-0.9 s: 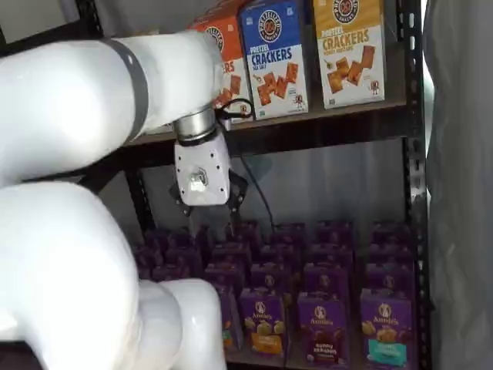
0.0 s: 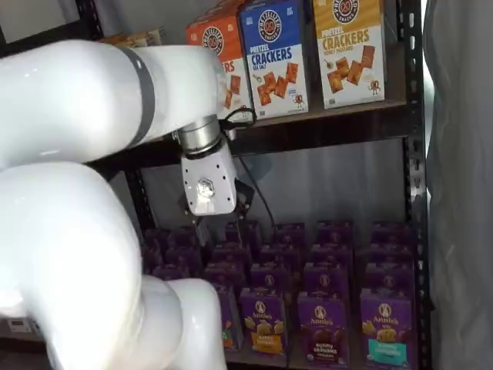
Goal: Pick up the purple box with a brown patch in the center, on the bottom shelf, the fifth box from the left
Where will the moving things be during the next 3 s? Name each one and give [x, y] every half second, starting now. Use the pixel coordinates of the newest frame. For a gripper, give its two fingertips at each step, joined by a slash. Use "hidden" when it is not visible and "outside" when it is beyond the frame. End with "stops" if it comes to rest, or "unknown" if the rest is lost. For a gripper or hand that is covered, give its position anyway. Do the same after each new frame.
gripper: [207, 239]/[244, 236] [216, 252]/[252, 250] [227, 271]/[262, 270] [242, 294]/[275, 292] [252, 312]/[285, 311] [258, 317]/[290, 318] [265, 314]/[296, 314]

